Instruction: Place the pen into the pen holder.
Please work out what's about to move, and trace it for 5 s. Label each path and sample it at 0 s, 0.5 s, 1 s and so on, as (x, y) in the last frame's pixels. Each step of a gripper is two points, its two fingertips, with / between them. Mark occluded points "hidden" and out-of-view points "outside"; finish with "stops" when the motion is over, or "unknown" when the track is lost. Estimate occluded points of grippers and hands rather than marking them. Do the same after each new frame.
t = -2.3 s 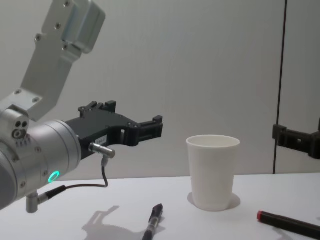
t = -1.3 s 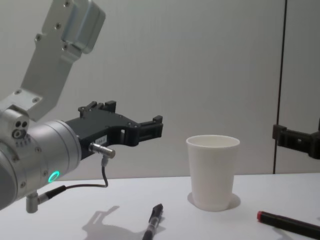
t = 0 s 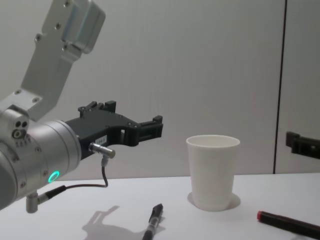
right gripper: (291, 139)/(319, 130) (310, 151)/(319, 142) outside outside (319, 200)/(319, 183) (312, 210)/(319, 191) (298, 222)/(319, 202) (292, 231)/(319, 210) (291, 235)/(319, 215) (292, 237)/(319, 219) (293, 237)/(319, 221)

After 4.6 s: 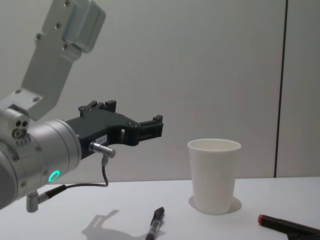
black marker with red ends: (299, 227) (299, 227) (299, 227) (299, 227) (299, 227) (299, 227) (299, 227) (300, 228) (303, 228) (305, 229) (306, 205)
right gripper: (293, 237)/(319, 220) (293, 237)/(319, 221) (294, 236)/(319, 221) (295, 235)/(319, 220) (295, 233)/(319, 220) (296, 232)/(317, 221) (297, 230)/(315, 222) (299, 230)/(314, 223) (302, 231)/(313, 224) (305, 232)/(314, 224) (304, 208)/(314, 202)

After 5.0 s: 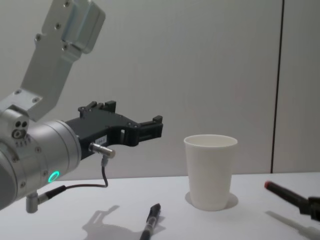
black marker with red ends: (306, 205) (306, 155) (294, 123) (282, 92) (263, 82) (242, 77) (222, 82) (207, 92) (203, 107) (206, 140) (212, 154)
right gripper: (304, 208)/(314, 202) (304, 157)/(314, 152) (289, 123)/(300, 117) (274, 89)/(285, 83) (254, 78)/(266, 73) (234, 74)/(246, 69) (217, 79)/(227, 74) (202, 89)/(213, 85) (195, 98)/(207, 93) (188, 103)/(209, 95) (182, 107)/(214, 95)

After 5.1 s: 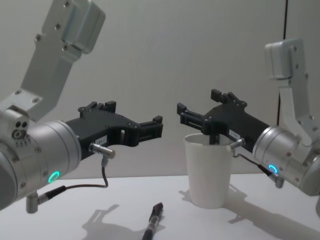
black marker with red ends: (213, 156) (206, 155) (213, 157) (210, 157) stops
left gripper: (111, 104)/(158, 119) (111, 104)/(158, 119) (111, 104)/(158, 119) (111, 104)/(158, 119) (111, 104)/(158, 119) (111, 104)/(158, 119) (112, 105)/(159, 120) (112, 109)/(160, 123) (113, 117)/(162, 131) (115, 143)/(165, 157) (118, 170)/(169, 183)
right gripper: (181, 108)/(215, 94) (200, 105)/(235, 93) (234, 105)/(272, 95) (261, 115)/(301, 107) (267, 120)/(308, 112) (273, 126)/(315, 118) (278, 130)/(319, 122) stops

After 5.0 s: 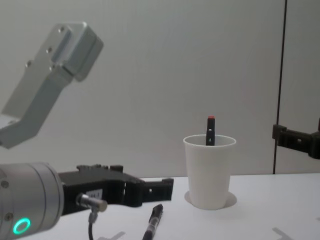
left gripper: (118, 170)/(169, 183) (116, 187)/(167, 200) (111, 202)/(162, 213) (113, 208)/(164, 220) (115, 212)/(166, 225) (116, 217)/(168, 230) (119, 221)/(169, 233) (121, 222)/(170, 234) (122, 223)/(169, 234) (124, 224)/(167, 235) (128, 224)/(167, 234)

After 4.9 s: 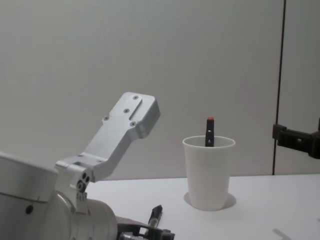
black and clear ballpoint pen: (150, 230) (150, 230) (150, 230) (144, 219) (138, 207) (130, 190) (119, 152) (125, 109) (158, 81) (190, 76) (199, 79)
left gripper: (127, 224)/(167, 234) (133, 224)/(165, 233) (138, 226)/(160, 233) (133, 215)/(152, 221) (128, 205)/(143, 209) (121, 189)/(133, 193) (109, 153)/(121, 155) (113, 113)/(125, 114) (144, 89)/(156, 90) (173, 85)/(187, 86) (181, 88)/(194, 90)

